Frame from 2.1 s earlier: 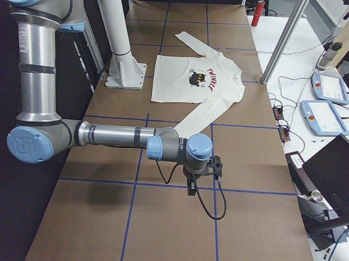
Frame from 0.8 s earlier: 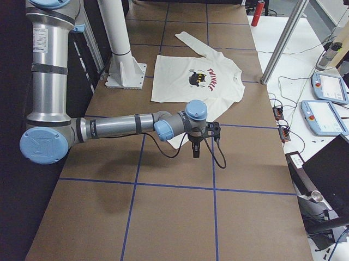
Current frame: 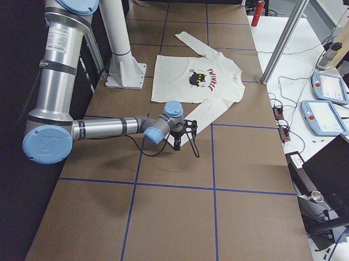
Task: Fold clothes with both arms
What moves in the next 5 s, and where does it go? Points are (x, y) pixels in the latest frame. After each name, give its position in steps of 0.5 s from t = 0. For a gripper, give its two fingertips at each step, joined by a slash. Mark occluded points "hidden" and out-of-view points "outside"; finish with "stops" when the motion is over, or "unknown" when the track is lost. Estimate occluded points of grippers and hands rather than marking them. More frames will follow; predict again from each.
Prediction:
robot's right gripper: (180, 135)/(178, 149) (175, 134)/(173, 147) (173, 134)/(171, 147) (173, 136)/(171, 148) (172, 138)/(171, 148) (172, 141)/(172, 142) (175, 131)/(175, 132) (197, 103)/(197, 103) (225, 66)/(225, 66) (225, 48)/(225, 48) (211, 51)/(211, 51)

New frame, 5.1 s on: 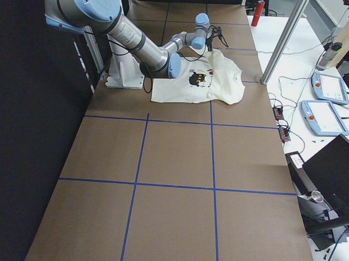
robot's left gripper: outside outside outside/(200, 1) outside/(201, 0) (203, 1)/(203, 5) (195, 13)/(197, 16) (185, 23)/(188, 26) (181, 26)/(184, 31) (181, 28)/(184, 33) stops
robot's right gripper: (211, 50)/(211, 50) (215, 48)/(215, 48) (216, 45)/(217, 49) (214, 40)/(215, 50) (212, 50)/(212, 59) (212, 67)/(212, 77) (205, 85)/(206, 95) (201, 90)/(202, 100) stops

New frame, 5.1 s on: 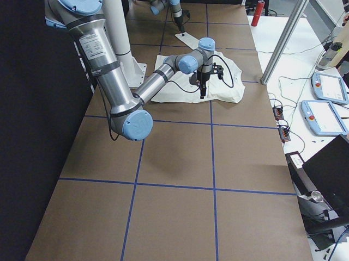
robot's left gripper: (180, 31)/(183, 36) (180, 32)/(183, 35) (181, 34)/(182, 35) (181, 34)/(181, 34) (188, 32)/(188, 33) (209, 32)/(209, 32) (224, 36)/(224, 36) (229, 56)/(229, 56) (225, 77)/(227, 78) (221, 77)/(225, 80) (211, 66)/(213, 71)
robot's right gripper: (201, 88)/(202, 98) (201, 87)/(202, 97) (200, 87)/(202, 97) (200, 88)/(202, 99) (198, 97)/(198, 108) (195, 105)/(195, 116) (194, 108)/(194, 119) (194, 108)/(194, 120) (194, 108)/(194, 119) (194, 105)/(194, 117) (189, 97)/(187, 109)

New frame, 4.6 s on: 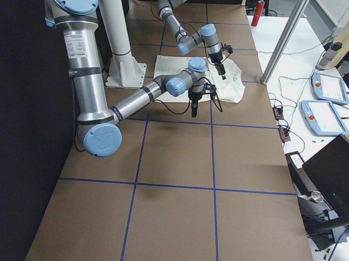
robot's left gripper: (221, 76)/(224, 80) (210, 64)/(211, 69) (197, 45)/(196, 50) (193, 35)/(192, 40) stops
robot's right gripper: (194, 105)/(194, 116) (188, 97)/(186, 108) (175, 91)/(172, 101) (163, 93)/(159, 103) (155, 94)/(152, 104) (154, 94)/(151, 103) (154, 96)/(152, 103) (155, 97)/(153, 104) (155, 98)/(153, 103) (154, 98)/(153, 103) (154, 100)/(154, 101)

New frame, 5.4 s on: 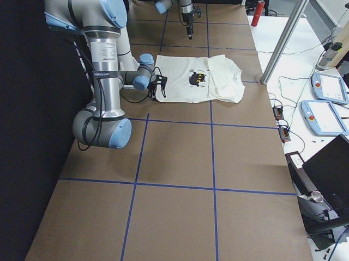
robot's left gripper: (192, 34)/(191, 40) (183, 38)/(183, 43) (166, 48)/(169, 53) (160, 52)/(162, 57) (160, 53)/(162, 58) (159, 54)/(161, 58) (159, 54)/(161, 58) stops
robot's right gripper: (155, 98)/(155, 98) (156, 93)/(156, 93) (157, 91)/(156, 91) (157, 89)/(157, 89) stops

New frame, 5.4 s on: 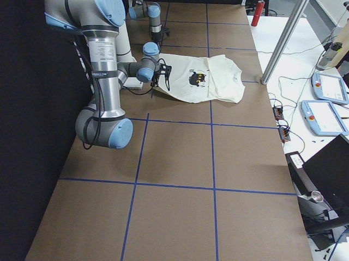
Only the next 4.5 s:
cream long-sleeved printed shirt: (198, 78) (191, 77) (184, 76) (183, 76) (188, 76) (193, 77) (196, 77) (198, 77) stops
robot's left gripper: (158, 54)/(158, 54) (155, 46)/(155, 46) (144, 40)/(144, 40) (143, 38)/(143, 39) (158, 36)/(158, 36) (178, 35)/(178, 35) (196, 36)/(196, 36) (205, 42)/(205, 42) (207, 45)/(207, 45) (208, 47)/(208, 47)
robot's right gripper: (157, 86)/(157, 86) (150, 82)/(150, 83) (138, 80)/(138, 80) (142, 79)/(142, 79) (164, 81)/(164, 81) (186, 82)/(186, 83) (201, 84)/(200, 84) (211, 89)/(211, 89) (216, 89)/(216, 90) (217, 90)/(216, 90)

